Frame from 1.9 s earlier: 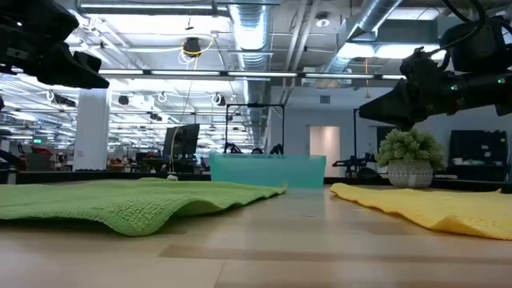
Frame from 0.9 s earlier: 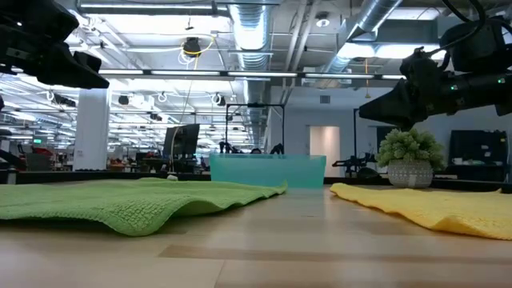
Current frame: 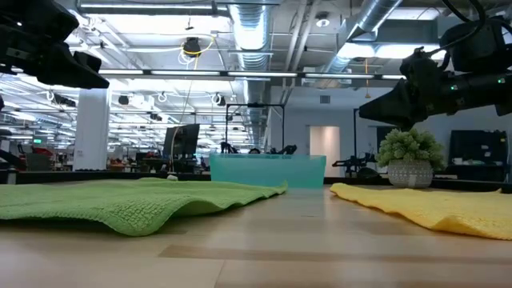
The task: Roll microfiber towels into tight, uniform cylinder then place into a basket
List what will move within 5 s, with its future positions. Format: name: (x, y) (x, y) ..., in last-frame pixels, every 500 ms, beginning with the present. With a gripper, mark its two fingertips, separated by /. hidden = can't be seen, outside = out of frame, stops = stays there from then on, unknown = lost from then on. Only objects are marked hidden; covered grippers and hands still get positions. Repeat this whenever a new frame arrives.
robot's left gripper: (107, 86)/(107, 86) (107, 86)/(107, 86) (113, 89)/(113, 89) (116, 85)/(116, 85) (122, 73)/(122, 73) (121, 74)/(121, 74) (122, 73)/(122, 73) (124, 63)/(124, 63) (128, 56)/(127, 55) (128, 67)/(129, 58) (140, 62)/(146, 55)
robot's right gripper: (359, 109)/(359, 115) (359, 109)/(359, 114) (359, 109)/(359, 114) (359, 109)/(359, 115) (359, 109)/(359, 115) (359, 109)/(359, 115) (359, 109)/(359, 115) (359, 109)/(359, 115) (359, 109)/(359, 115) (359, 109)/(359, 115) (354, 98)/(354, 104)

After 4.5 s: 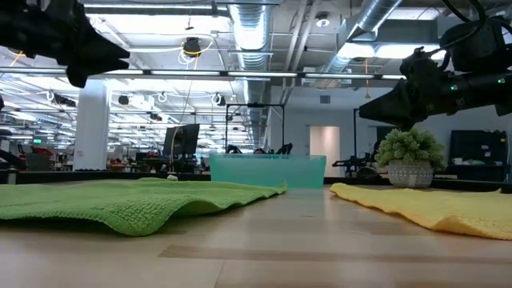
green microfiber towel: (128, 200) (128, 200) (128, 200) (128, 200) (128, 200) (128, 200) (128, 200) (129, 199) (132, 194) (136, 188) (137, 185)
robot's left gripper: (128, 67)/(129, 58) (140, 62)/(146, 55) (156, 105)/(164, 100) (155, 145)/(164, 142) (146, 164)/(158, 163) (144, 181)/(157, 181) (149, 183)/(158, 184) (155, 180)/(155, 181) (165, 155)/(165, 155) (157, 132)/(157, 132) (154, 127)/(154, 127)
robot's right gripper: (359, 109)/(359, 115) (354, 98)/(354, 104) (351, 92)/(351, 99) (352, 90)/(351, 98) (352, 89)/(351, 96) (356, 83)/(353, 92) (355, 80)/(353, 88) (355, 74)/(352, 83) (340, 49)/(336, 60) (339, 58)/(336, 67) (322, 67)/(320, 79)

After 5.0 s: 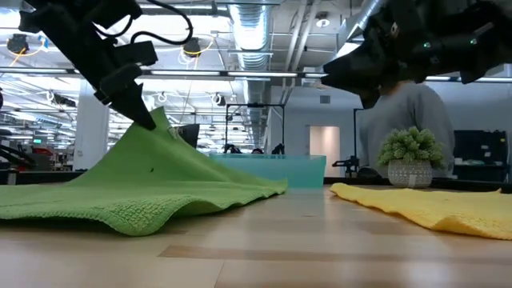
green microfiber towel: (137, 185) (137, 185) (137, 185) (137, 185) (137, 185) (137, 185) (137, 185) (141, 184) (151, 180) (170, 172) (189, 164)
robot's left gripper: (154, 127)/(154, 127) (153, 127)/(153, 127) (153, 127)/(153, 127) (154, 127)/(154, 127) (154, 127)/(154, 127) (153, 128)/(153, 128) (153, 128)/(153, 128) (150, 130)/(150, 130) (154, 121)/(154, 121) (162, 95)/(162, 95) (165, 94)/(165, 94)
robot's right gripper: (322, 67)/(320, 79) (295, 74)/(295, 92) (283, 119)/(289, 131) (293, 139)/(303, 151) (282, 155)/(295, 165) (275, 172)/(290, 181) (269, 184)/(278, 188) (274, 184)/(275, 184) (281, 139)/(281, 139) (306, 135)/(306, 135) (295, 118)/(296, 118)

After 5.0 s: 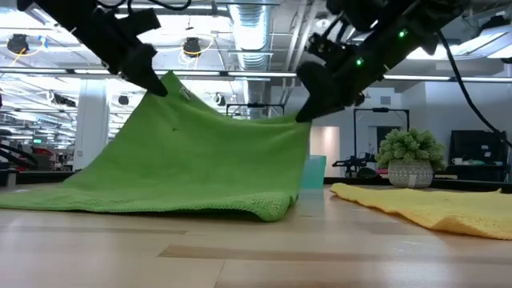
green microfiber towel: (189, 164) (190, 164) (191, 165) (190, 168) (184, 171) (167, 180) (162, 188) (161, 195) stops
robot's left gripper: (165, 94)/(165, 94) (149, 114)/(149, 114) (137, 107)/(137, 107) (107, 116)/(107, 116) (83, 126)/(83, 126) (64, 133)/(64, 133) (63, 135)/(47, 134) (66, 149)/(55, 153) (61, 167)/(51, 167) (59, 167)/(50, 165) (58, 180)/(52, 179)
robot's right gripper: (295, 118)/(296, 118) (290, 104)/(290, 104) (286, 95)/(286, 95) (250, 96)/(250, 96) (250, 105)/(250, 105) (252, 105)/(252, 105) (251, 109)/(252, 109) (269, 91)/(271, 91) (279, 112)/(280, 111) (280, 120)/(281, 119) (280, 120)/(281, 119)

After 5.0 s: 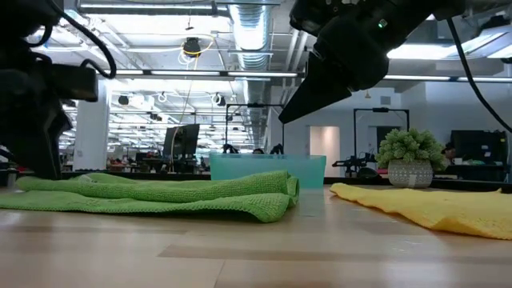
green microfiber towel: (161, 196) (161, 196) (157, 196) (157, 196) (154, 195) (151, 195) stops
robot's left gripper: (58, 180)/(52, 179) (58, 182)/(53, 181) (48, 185)/(46, 185) (52, 184)/(48, 184) (53, 186)/(53, 186) (55, 183)/(55, 183) (51, 180)/(51, 180) (40, 181)/(40, 181) (40, 181)/(40, 181) (45, 180)/(45, 180) (60, 175)/(60, 175)
robot's right gripper: (280, 120)/(281, 119) (280, 120)/(281, 119) (280, 120)/(281, 119) (280, 120)/(281, 119) (281, 120)/(282, 121) (286, 116)/(290, 128) (283, 104)/(299, 126) (261, 162)/(281, 179) (261, 168)/(280, 184) (266, 170)/(282, 185) (263, 169)/(270, 176)

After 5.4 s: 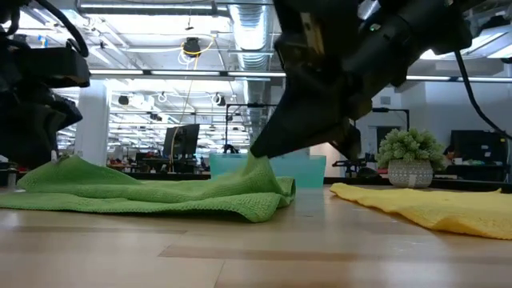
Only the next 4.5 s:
green microfiber towel: (153, 191) (162, 186) (163, 189) (170, 189) (169, 197) (164, 202) (164, 202) (164, 202) (167, 202) (187, 194)
robot's left gripper: (58, 173)/(58, 173) (34, 167)/(34, 167) outside outside outside outside (87, 112)/(70, 107) (108, 156)/(97, 152) (110, 197)/(101, 197) (144, 189)/(141, 194)
robot's right gripper: (252, 150)/(253, 152) (268, 146)/(268, 147) (275, 152)/(274, 152) (291, 154)/(290, 154) (296, 155)/(287, 154) (286, 134)/(274, 137) (264, 147)/(263, 147) (263, 156)/(263, 155) (258, 149)/(257, 151) (262, 153)/(261, 156)

